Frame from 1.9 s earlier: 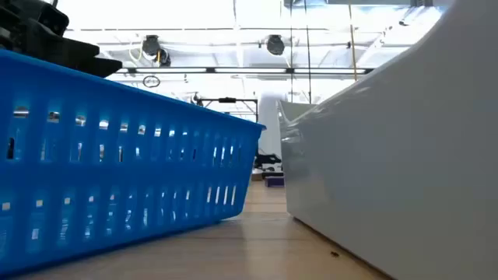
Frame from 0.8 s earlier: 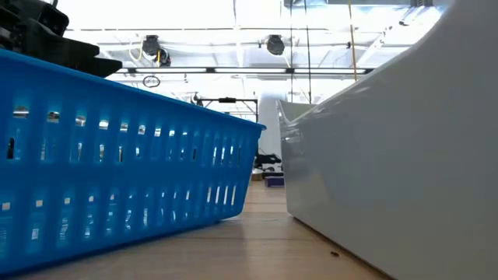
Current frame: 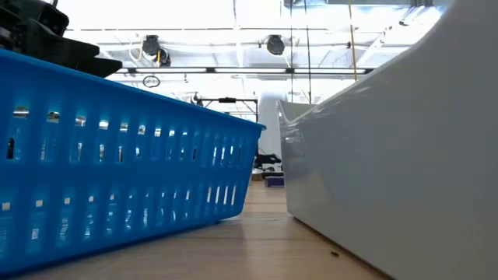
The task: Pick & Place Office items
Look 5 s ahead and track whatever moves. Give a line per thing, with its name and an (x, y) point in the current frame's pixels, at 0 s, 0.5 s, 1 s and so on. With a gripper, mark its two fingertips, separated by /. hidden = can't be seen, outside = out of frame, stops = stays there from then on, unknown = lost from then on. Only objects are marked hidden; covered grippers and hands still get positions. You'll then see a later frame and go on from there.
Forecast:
robot's right gripper: (388, 85)/(377, 92) (388, 85)/(377, 92) (388, 85)/(377, 92) (388, 85)/(377, 92) (388, 85)/(377, 92) (388, 85)/(377, 92) (387, 60)/(377, 75) (386, 50)/(376, 69) (380, 49)/(370, 67) (356, 95)/(349, 108) (350, 131)/(343, 133)

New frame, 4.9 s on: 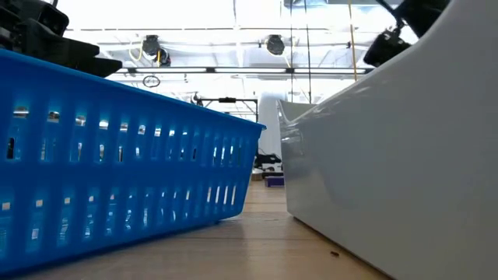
robot's left gripper: (122, 65)/(99, 51) (122, 65)/(99, 51) (122, 65)/(99, 51) (122, 65)/(99, 51) (122, 65)/(99, 51) (122, 65)/(99, 51) (122, 65)/(99, 51) (122, 50)/(99, 33) (131, 60)/(116, 36) (158, 71)/(147, 55) (225, 62)/(224, 41)
robot's right gripper: (351, 127)/(346, 130) (368, 178)/(354, 171) (371, 195)/(358, 185) (372, 199)/(360, 188) (372, 198)/(362, 190) (370, 197)/(362, 191) (359, 179)/(352, 174) (326, 132)/(321, 131) (310, 104)/(306, 107) (292, 78)/(289, 86) (285, 76)/(284, 78)

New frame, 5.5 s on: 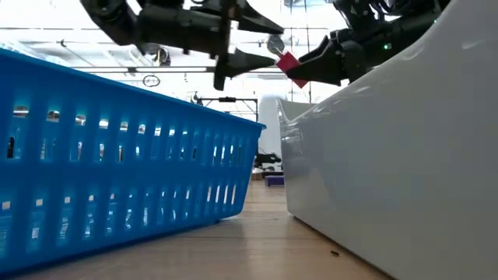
pink-red USB charger: (295, 69) (296, 69) (298, 68) (298, 67) (298, 65) (293, 54) (279, 29) (272, 9) hidden hidden (109, 68)
robot's left gripper: (277, 60)/(285, 31) (290, 76)/(300, 49) (289, 77)/(299, 50) (294, 63)/(299, 51) (295, 65)/(300, 53) (294, 51)/(297, 40) (278, 32)/(281, 21) (263, 4)/outside outside outside (141, 64)/(115, 33)
robot's right gripper: (286, 80)/(289, 73) (289, 80)/(293, 70) (290, 81)/(294, 69) (291, 81)/(295, 69) (290, 79)/(294, 67) (291, 76)/(298, 66) (289, 71)/(297, 66) (302, 53)/(305, 58) (343, 33)/(339, 47) (349, 32)/(346, 45) (349, 28)/(347, 40)

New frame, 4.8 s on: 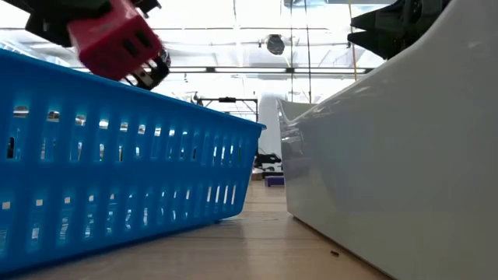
blue plastic basket: (113, 163) (105, 145) (98, 136) (90, 128) (91, 138) (97, 162) (95, 162) (95, 163) (98, 163) (101, 164) (103, 165)
pink-red USB charger: (115, 39) (100, 110) (94, 113) (89, 116) (102, 124) (109, 143) (67, 166) (59, 171) hidden hidden hidden
robot's left gripper: (134, 43)/(107, 12) (130, 134)/(112, 112) (155, 149)/(156, 133) (145, 142)/(155, 123) (131, 151)/(142, 134) (122, 142)/(127, 109) (157, 145)/(168, 72) (123, 66)/outside (106, 140)/(87, 43) (152, 136)/(151, 70) (184, 16)/outside

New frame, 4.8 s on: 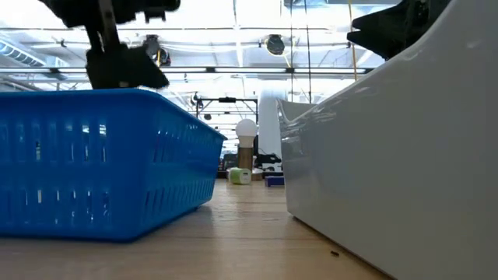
robot's left gripper: (165, 81)/outside outside (206, 66)/(202, 39) (164, 74)/(160, 55) (159, 82)/(156, 61) stops
robot's right gripper: (351, 29)/(346, 41) (350, 36)/(346, 47) (352, 58)/(347, 68) (354, 73)/(349, 81) (354, 103)/(351, 107) (346, 152)/(347, 148) (326, 153)/(325, 151) (320, 179)/(317, 174) (326, 192)/(324, 188) (320, 186)/(318, 182) (307, 128)/(304, 129)

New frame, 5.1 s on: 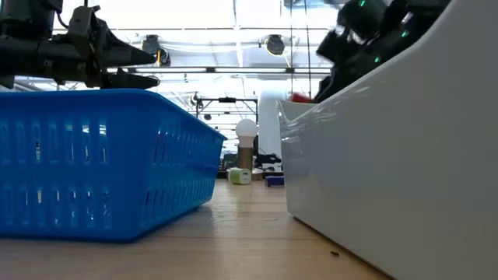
orange-red USB charger: (303, 103) (300, 75) (298, 57) (298, 56) (298, 56) (298, 55) (299, 57) (299, 62) (300, 62) (298, 55) (296, 46)
robot's left gripper: (159, 80)/(156, 58) (162, 81)/(161, 51) (215, 68)/(222, 38) (266, 66)/(278, 33) (267, 68)/(279, 36) (290, 69)/(305, 36) (298, 63)/(313, 29) (299, 62)/(308, 46) (300, 64)/(306, 51) (301, 60)/(307, 48) (287, 35)/(292, 23)
robot's right gripper: (307, 116)/(303, 117) (303, 91)/(301, 88) (298, 76)/(297, 69) (297, 82)/(297, 70) (298, 78)/(299, 65) (297, 74)/(298, 62) (298, 78)/(299, 65) (299, 78)/(299, 65) (298, 79)/(299, 66) (298, 69)/(303, 57) (322, 22)/(324, 23)

